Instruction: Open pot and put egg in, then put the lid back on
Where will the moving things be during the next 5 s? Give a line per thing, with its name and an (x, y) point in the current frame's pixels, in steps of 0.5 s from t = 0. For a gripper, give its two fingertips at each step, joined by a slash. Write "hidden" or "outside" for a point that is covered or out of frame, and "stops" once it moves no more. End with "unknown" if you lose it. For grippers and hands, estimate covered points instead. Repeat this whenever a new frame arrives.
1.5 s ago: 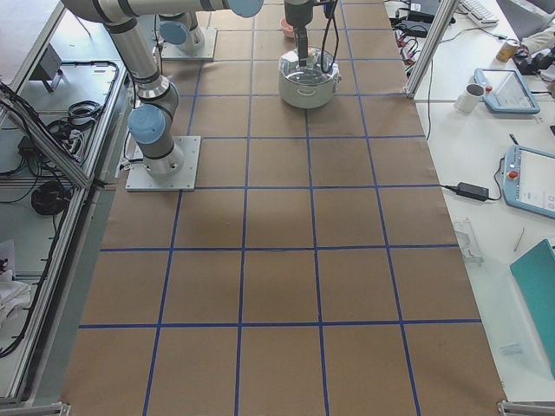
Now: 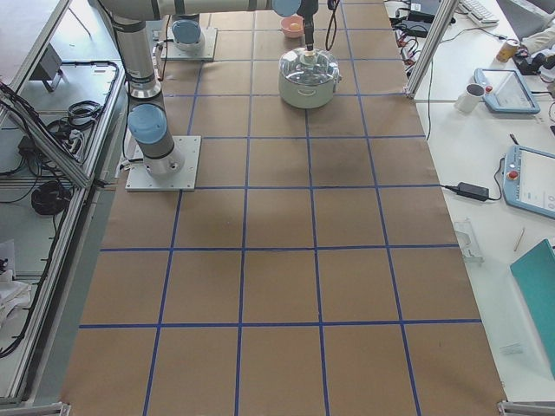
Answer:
glass pot lid: (309, 65) (309, 65) (309, 65) (310, 64) (313, 61) (316, 59) (312, 64) (308, 70) (304, 75) (303, 78) (303, 81)
robot's left gripper: outside/(307, 9) (301, 12)/(300, 22) (297, 18)/(295, 28) (295, 21)/(294, 30) (293, 21)/(292, 30) (292, 23)/(291, 32) (292, 25)/(290, 34) (290, 29)/(290, 34) (291, 25)/(290, 30) (290, 9)/(290, 14) (299, 20)/(300, 24)
robot's right gripper: (310, 35)/(311, 51) (311, 41)/(310, 56) (310, 46)/(308, 61) (309, 52)/(308, 61) (311, 44)/(310, 53) (315, 43)/(315, 52) (309, 47)/(311, 57) (304, 54)/(305, 65) (303, 58)/(305, 69) (302, 64)/(304, 75) (301, 65)/(303, 77)

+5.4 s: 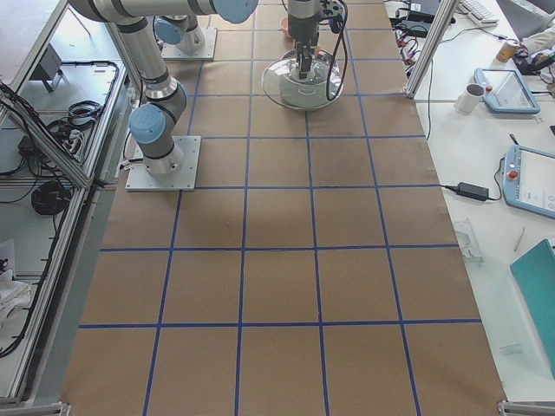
glass pot lid: (303, 83) (302, 83) (301, 82) (304, 77) (309, 68) (314, 59) (315, 52) (312, 57) (312, 59) stops
robot's left gripper: (309, 47)/(310, 52) (306, 71)/(308, 76) (308, 75)/(309, 81) (305, 49)/(307, 59) (287, 5)/(289, 16) outside stops
robot's right gripper: (301, 66)/(303, 77) (300, 64)/(303, 76) (300, 63)/(303, 75) (300, 62)/(303, 74) (303, 60)/(304, 72) (311, 44)/(311, 55) (316, 37)/(315, 47) (313, 43)/(312, 52) (312, 46)/(312, 55) stops

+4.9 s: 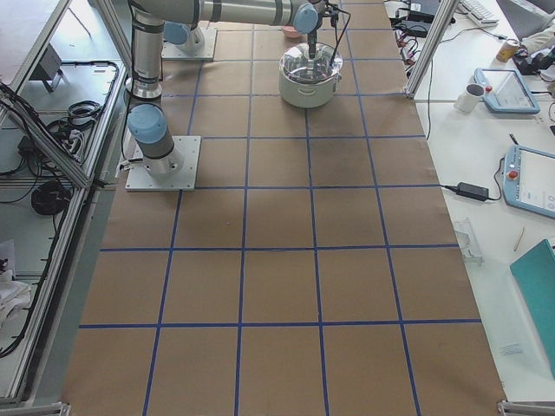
robot's right gripper: (312, 49)/(312, 57) (311, 50)/(311, 59) (310, 51)/(310, 59) (310, 51)/(309, 59) (310, 52)/(309, 60) (309, 51)/(309, 59) (310, 51)/(309, 60) (313, 45)/(311, 60) (318, 44)/(316, 60) (315, 41)/(318, 58) (309, 32)/(316, 49)

